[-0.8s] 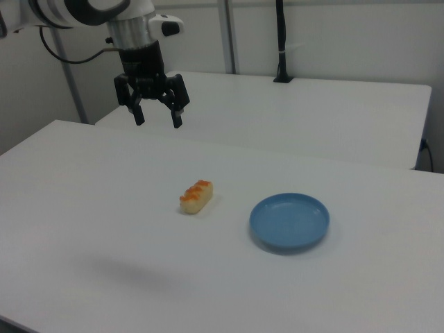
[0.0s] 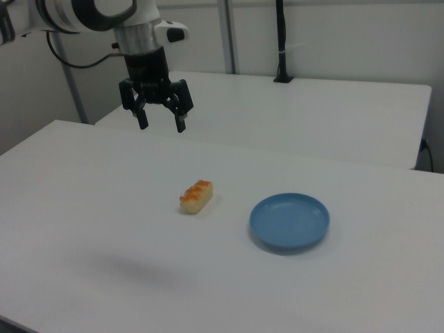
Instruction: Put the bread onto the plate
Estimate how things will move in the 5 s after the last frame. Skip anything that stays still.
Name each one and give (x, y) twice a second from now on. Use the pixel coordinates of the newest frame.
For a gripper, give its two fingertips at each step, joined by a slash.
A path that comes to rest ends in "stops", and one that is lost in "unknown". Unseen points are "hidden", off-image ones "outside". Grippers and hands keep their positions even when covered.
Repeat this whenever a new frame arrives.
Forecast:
bread roll with orange topping: (196, 196) (196, 196) (196, 196) (196, 196) (196, 196) (199, 198) (221, 195) (254, 190) (274, 192) (279, 202) (284, 212)
gripper: (181, 131)/(147, 128) (184, 137)/(151, 134) (173, 146)/(145, 142) (187, 175)/(164, 168) (208, 197)/(185, 191) (208, 202)/(189, 196) (206, 196)/(200, 195) (247, 183)/(240, 183) (283, 197)/(274, 197) (294, 215)/(280, 216) (300, 200)/(269, 201)

